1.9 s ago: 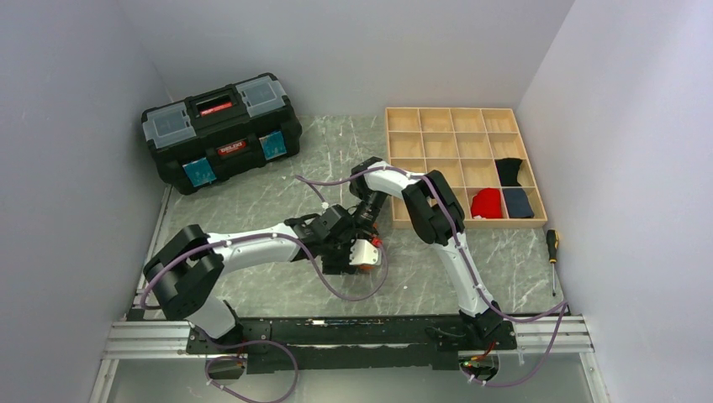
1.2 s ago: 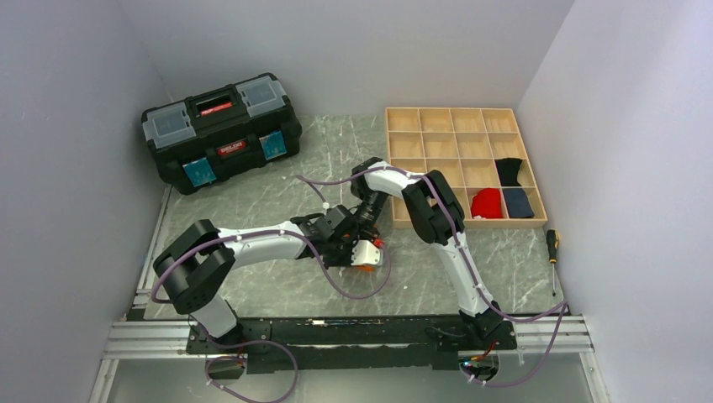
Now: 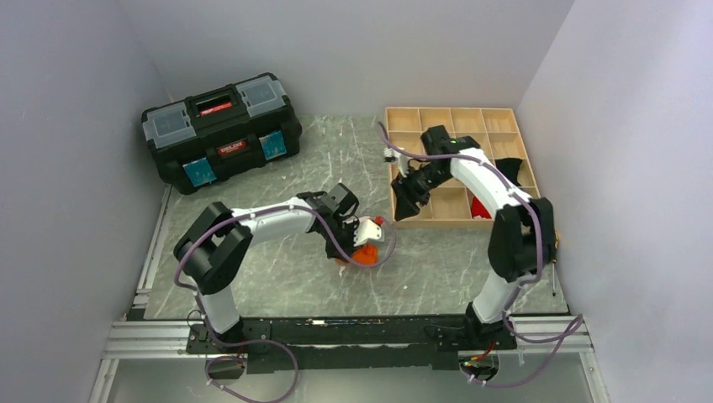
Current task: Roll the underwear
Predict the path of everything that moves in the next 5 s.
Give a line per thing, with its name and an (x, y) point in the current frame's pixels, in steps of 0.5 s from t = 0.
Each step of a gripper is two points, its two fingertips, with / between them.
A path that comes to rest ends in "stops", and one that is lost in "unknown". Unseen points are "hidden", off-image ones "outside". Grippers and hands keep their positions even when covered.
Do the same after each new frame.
robot's left gripper: (348, 259)/(348, 260) (349, 251)/(349, 251) (349, 250)/(350, 251) (351, 252)/(351, 252) (351, 252)/(351, 252) (351, 253)/(351, 253) (345, 249)/(348, 250) (311, 227)/(315, 229) (277, 206)/(285, 216) (322, 233)/(325, 255) (344, 243)/(343, 264)
robot's right gripper: (395, 219)/(400, 209) (400, 217)/(407, 203) (376, 248)/(378, 230) (367, 259)/(366, 240) (366, 257)/(365, 240) (365, 250)/(365, 249) (365, 251)/(365, 250) (365, 251)/(365, 250) (362, 249)/(362, 247) (360, 249)/(360, 249) (360, 256)/(360, 256)

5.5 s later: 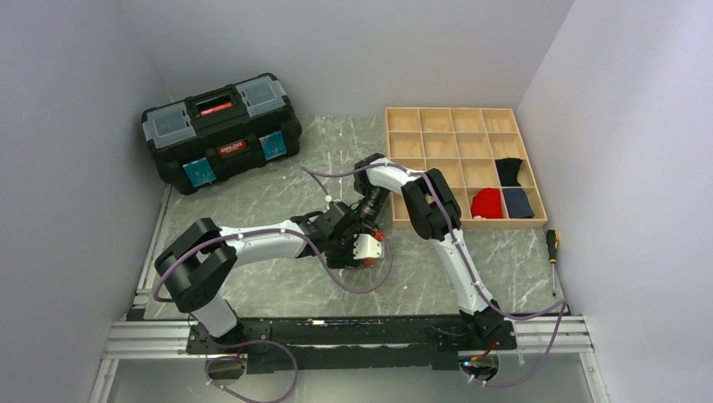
orange underwear: (358, 247) (358, 247) (359, 247) (362, 247) (367, 246) (373, 246) (376, 247) (377, 247) (377, 246) (375, 248) (372, 250)
robot's left gripper: (348, 242)/(347, 263) (348, 254)/(348, 258) (350, 256)/(350, 261) (353, 258)/(354, 262) (361, 259)/(361, 263) (366, 258)/(366, 262) (370, 257)/(371, 262) (371, 255)/(371, 258) (371, 254)/(371, 255) (368, 261)/(369, 260) (366, 264)/(367, 263)
robot's right gripper: (360, 259)/(360, 259) (361, 259)/(361, 259) (362, 261)/(362, 260) (366, 262)/(366, 261) (373, 259)/(375, 256) (373, 246)/(375, 241) (377, 226)/(379, 219) (410, 198)/(415, 189) (406, 224)/(412, 210) (385, 253)/(387, 234) (379, 269)/(377, 249)

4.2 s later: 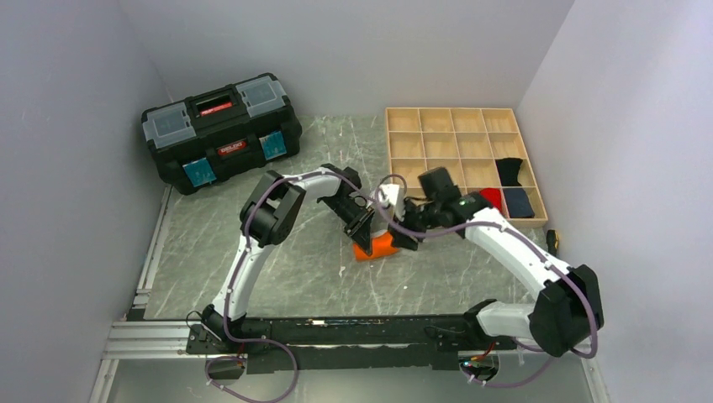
orange underwear: (377, 246) (374, 249) (371, 251) (368, 254) (365, 253) (364, 253) (364, 253) (364, 254) stops
robot's left gripper: (370, 255)/(371, 255) (367, 263)/(368, 262) (366, 264)/(367, 263) (366, 264)/(367, 263) (363, 262)/(365, 261) (347, 255)/(351, 252) (324, 242)/(328, 243) (302, 236)/(308, 242) (295, 227)/(302, 244) (338, 240)/(338, 265) (352, 244)/(351, 273)
robot's right gripper: (392, 244)/(396, 226) (381, 259)/(381, 240) (378, 267)/(376, 249) (377, 263)/(376, 252) (375, 262)/(374, 255) (371, 264)/(371, 257) (371, 262)/(370, 256) (370, 261)/(369, 256) (368, 265)/(368, 262) stops

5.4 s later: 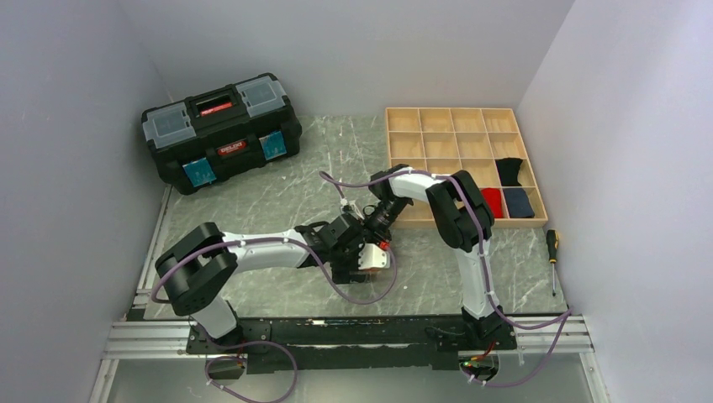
orange underwear: (364, 259) (366, 259) (370, 259) (377, 257) stops
robot's left gripper: (354, 248)/(353, 277) (356, 253)/(357, 269) (360, 260)/(359, 265) (369, 258)/(368, 264) stops
robot's right gripper: (368, 265)/(368, 263) (369, 265)/(369, 263) (372, 263)/(373, 261) (386, 251)/(387, 245) (410, 233)/(412, 226) (415, 246)/(420, 232) (395, 265)/(397, 247) (392, 268)/(393, 251) (390, 266)/(391, 248) (385, 263)/(386, 244) (383, 266)/(383, 247)

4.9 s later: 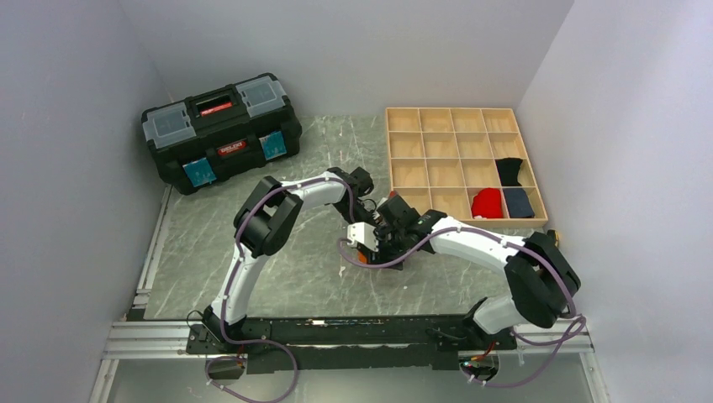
orange underwear: (379, 254) (377, 254) (376, 254) (376, 255) (376, 256) (382, 253) (409, 219) (457, 174) (480, 161) (482, 164) (481, 168)
robot's left gripper: (372, 259)/(373, 261) (370, 258)/(371, 261) (369, 258)/(370, 260) (368, 258)/(369, 260) (360, 247)/(363, 255) (342, 226)/(348, 238) (318, 192)/(329, 203) stops
robot's right gripper: (383, 265)/(383, 246) (383, 268)/(382, 249) (382, 265)/(381, 249) (380, 256)/(381, 252) (380, 259)/(381, 254) (389, 260)/(389, 255) (413, 235)/(415, 230) (460, 177)/(465, 174) (483, 165)/(488, 164) (478, 172)/(483, 171) (478, 174)/(482, 173)

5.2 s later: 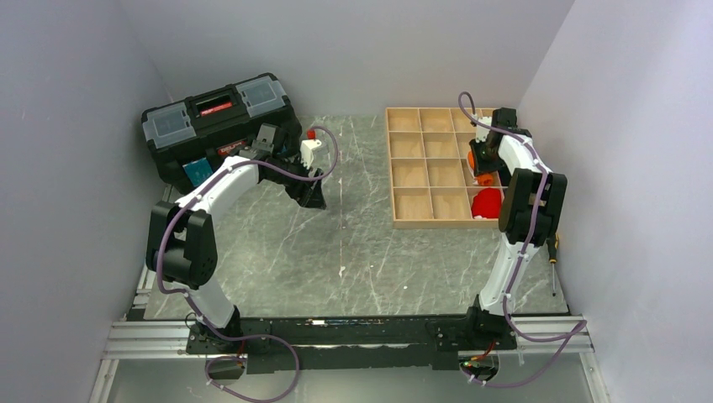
robot's right gripper: (478, 175)/(483, 174) (479, 178)/(484, 177) (479, 179)/(484, 178) (477, 183)/(482, 182) (475, 184)/(480, 183) (476, 185)/(481, 183) (471, 186)/(484, 182) (468, 185)/(485, 181) (469, 181)/(488, 176) (468, 173)/(488, 169) (475, 167)/(483, 165)

